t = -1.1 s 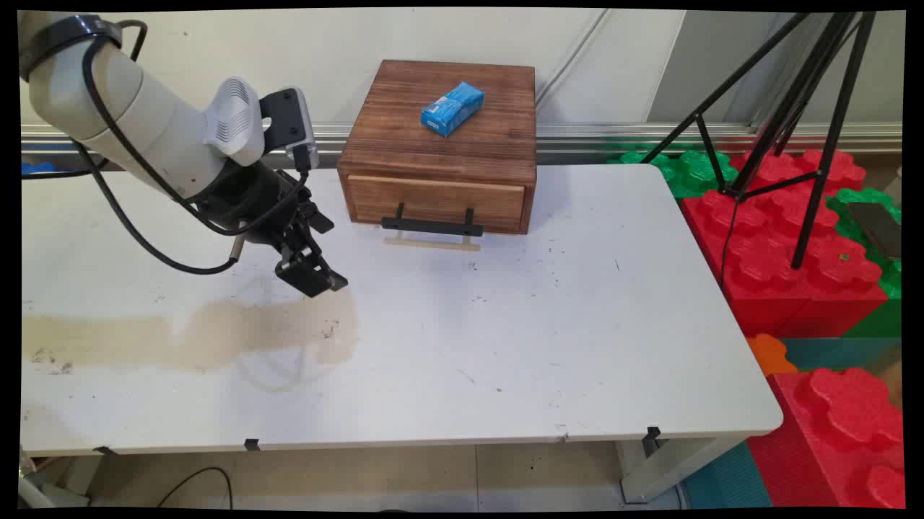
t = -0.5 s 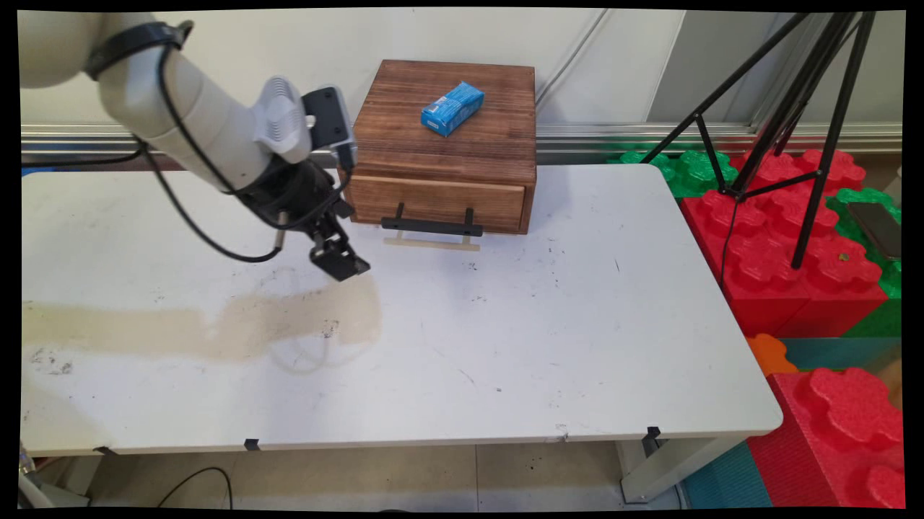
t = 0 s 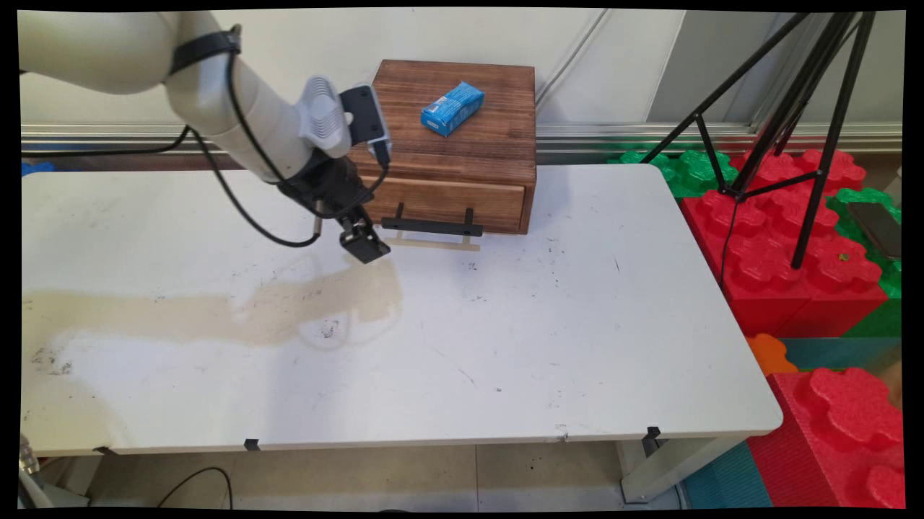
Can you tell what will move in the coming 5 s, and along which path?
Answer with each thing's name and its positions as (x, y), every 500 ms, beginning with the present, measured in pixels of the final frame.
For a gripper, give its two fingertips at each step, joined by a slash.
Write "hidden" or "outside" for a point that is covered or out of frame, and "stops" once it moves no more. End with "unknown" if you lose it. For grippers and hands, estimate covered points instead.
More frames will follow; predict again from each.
wooden drawer with black handle: (443, 150) (443, 150) (443, 150) (443, 150) (443, 155) (442, 162) (439, 176) (437, 192) (435, 204) (433, 215) (431, 226)
black robot gripper: (385, 251)/(371, 198) (407, 245)/(396, 195) (427, 251)/(419, 199) (439, 261)/(431, 213) (439, 274)/(433, 227) (438, 287)/(432, 240) (432, 306)/(427, 257) (425, 328)/(421, 277) (417, 348)/(415, 293) (411, 366)/(410, 308) (406, 382)/(406, 321)

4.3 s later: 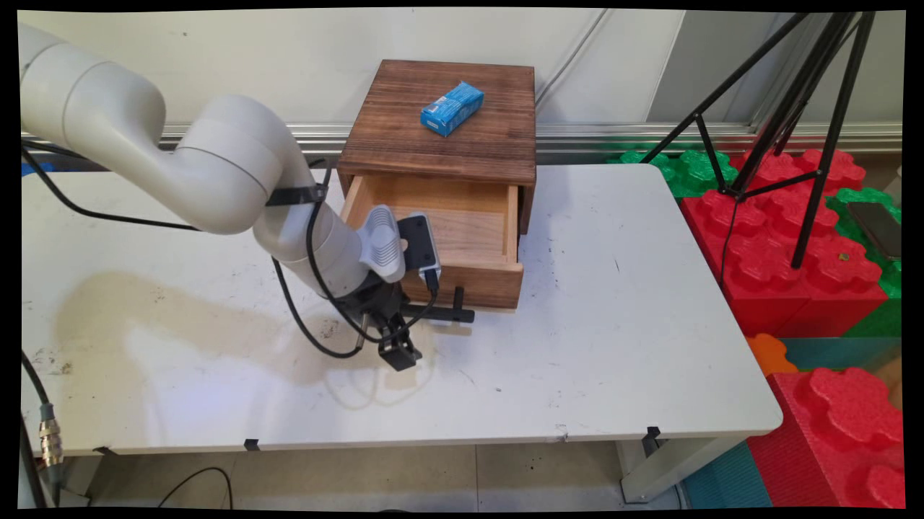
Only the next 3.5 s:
wooden drawer with black handle: (433, 212) (432, 222) (430, 232) (428, 243) (427, 251) (426, 258) stops
black robot gripper: (413, 360)/(411, 304) (408, 377)/(407, 317) (403, 393)/(403, 330) (399, 409)/(399, 344) (393, 422)/(393, 355) (389, 434)/(389, 364) (385, 441)/(385, 371) (383, 445)/(383, 375)

